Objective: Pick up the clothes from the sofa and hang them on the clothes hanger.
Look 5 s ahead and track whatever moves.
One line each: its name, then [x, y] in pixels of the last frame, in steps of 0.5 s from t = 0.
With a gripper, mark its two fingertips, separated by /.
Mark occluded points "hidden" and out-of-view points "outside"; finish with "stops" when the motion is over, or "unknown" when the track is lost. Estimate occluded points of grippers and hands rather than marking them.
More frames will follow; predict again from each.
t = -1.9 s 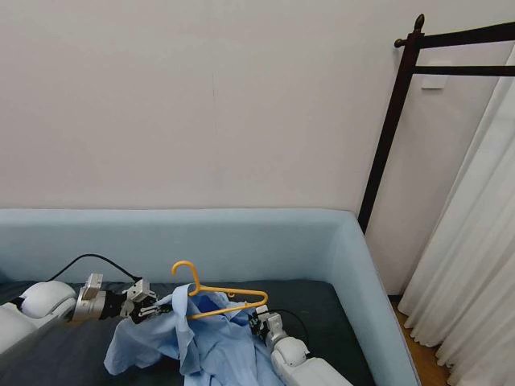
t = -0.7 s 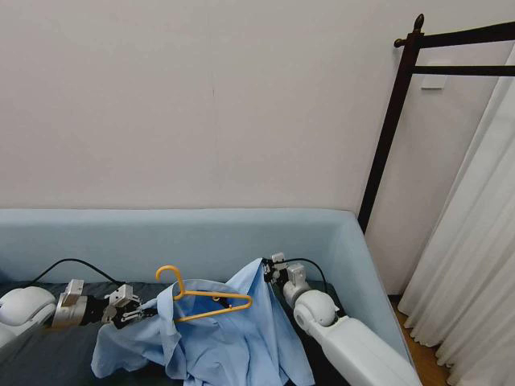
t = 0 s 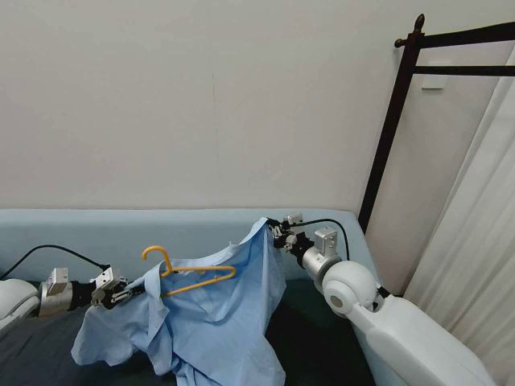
light blue shirt: [196, 315] [216, 295] [239, 262] [263, 226] [281, 223] [295, 225] [310, 236] [312, 244] [309, 244] [314, 245] [326, 243]
orange plastic hanger: [171, 279] [202, 234] [235, 184] [261, 148] [281, 148] [303, 154] [323, 163] [328, 166] [327, 170] [330, 170] [336, 169]
robot's left gripper: [148, 282]/[149, 283] [178, 245]/[178, 246] [212, 193]/[212, 193] [238, 155]/[238, 156] [245, 152]/[246, 152] [268, 160]/[268, 160] [290, 171]/[291, 171] [294, 173]/[294, 173] [294, 177]/[294, 177] [298, 180]/[298, 180] [302, 174]/[303, 175]
robot's right gripper: [268, 218]/[268, 218] [267, 205]/[267, 205] [278, 222]/[278, 223] [283, 221]/[283, 221] [302, 231]/[290, 239] [366, 179]/[328, 188] [384, 181]/[345, 189] [380, 177]/[358, 181] [368, 179]/[367, 179] [354, 172]/[354, 172] [342, 186]/[342, 186]

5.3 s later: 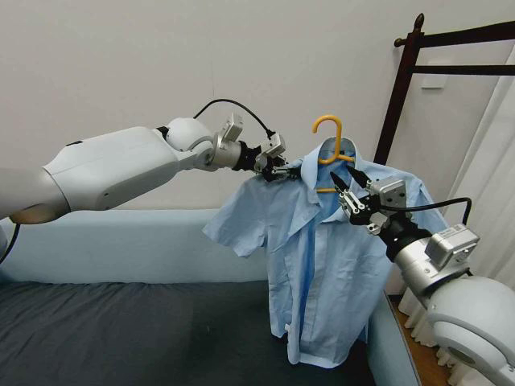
light blue shirt: [327, 243] [323, 245] [319, 248] [319, 252] [319, 259] [315, 259] [322, 257] [334, 255] [346, 257] [359, 260] [359, 257]
orange plastic hanger: [336, 167] [332, 171] [328, 175] [327, 181] [329, 189] [328, 190] [333, 186] [339, 180] [348, 177] [357, 175] [358, 169]
robot's left gripper: [303, 175]/[303, 175] [289, 171]/[290, 172] [287, 178]/[287, 178] [297, 187]/[297, 187] [295, 191]/[295, 191] [295, 191]/[295, 191] [300, 175]/[299, 191] [286, 146]/[290, 179] [276, 167]/[293, 194] [297, 163]/[321, 184] [312, 174]/[329, 188]
robot's right gripper: [349, 170]/[335, 175] [387, 140]/[355, 159] [393, 164]/[373, 193] [386, 184]/[373, 205] [374, 197]/[372, 202] [371, 201]/[369, 204] [372, 201]/[371, 203] [379, 195]/[377, 197] [382, 182]/[380, 183] [398, 186]/[396, 187] [390, 180]/[388, 180]

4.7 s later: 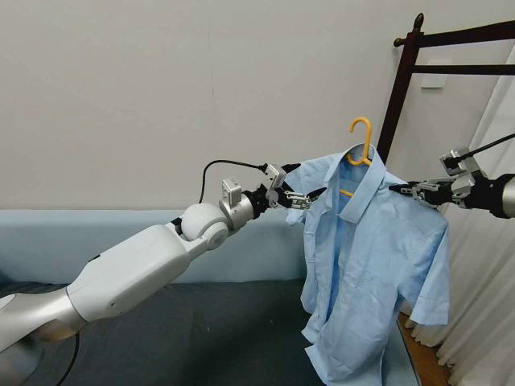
light blue shirt: [364, 261] [356, 255] [353, 254] [357, 254] [360, 253] [362, 240] [382, 225] [395, 222] [401, 219] [398, 211] [396, 202]
orange plastic hanger: [360, 174] [356, 166] [352, 165] [353, 164] [354, 164] [364, 151] [392, 137] [410, 133] [419, 128] [421, 119] [423, 110]
robot's left gripper: [299, 169]/[323, 190] [315, 176]/[327, 187] [317, 181]/[317, 181] [321, 189]/[322, 189] [321, 182]/[328, 188] [279, 163]/[305, 175] [214, 216]/[246, 222] [179, 265]/[212, 266] [168, 281]/[201, 279] [171, 284]/[204, 281] [157, 278]/[193, 279]
robot's right gripper: [395, 183]/[392, 183] [393, 177]/[390, 178] [389, 176]/[387, 177] [391, 169]/[389, 170] [389, 169]/[387, 169] [397, 161]/[395, 161] [422, 146]/[419, 146] [462, 138]/[459, 139] [447, 113]/[444, 114] [442, 93]/[439, 94] [437, 94]/[434, 95]

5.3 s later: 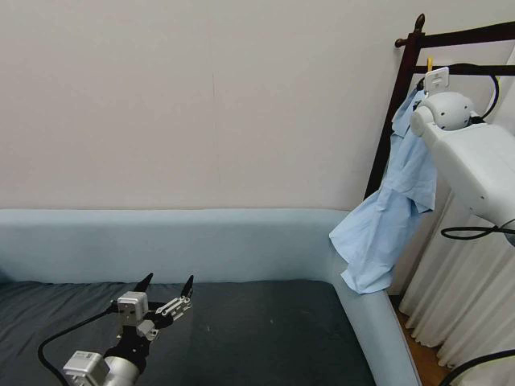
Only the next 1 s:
robot's left gripper: [152, 277]/[189, 278] [151, 282]/[189, 283] [152, 290]/[190, 289]
robot's right gripper: [434, 98]/[431, 99] [428, 102]/[416, 104] [425, 102]/[392, 107]

